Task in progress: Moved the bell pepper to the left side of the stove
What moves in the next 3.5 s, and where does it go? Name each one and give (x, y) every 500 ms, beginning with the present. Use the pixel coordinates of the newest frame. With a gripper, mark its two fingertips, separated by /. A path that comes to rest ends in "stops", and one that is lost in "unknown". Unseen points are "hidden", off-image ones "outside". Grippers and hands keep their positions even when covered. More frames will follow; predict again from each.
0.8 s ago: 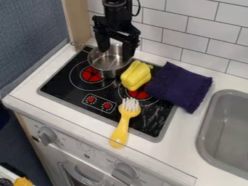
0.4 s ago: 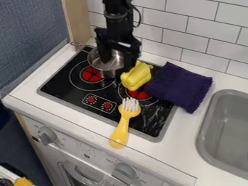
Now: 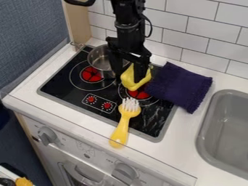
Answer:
yellow bell pepper: (136, 75) (136, 75) (137, 76) (134, 68) (77, 53) (65, 66) (61, 74) (67, 74)
black robot gripper: (118, 74)/(138, 82) (120, 79)/(142, 88) (121, 79)/(141, 89) (117, 69)/(136, 79) (60, 56)/(83, 65) (49, 69)/(69, 78) (44, 76)/(64, 84) (48, 74)/(70, 82)

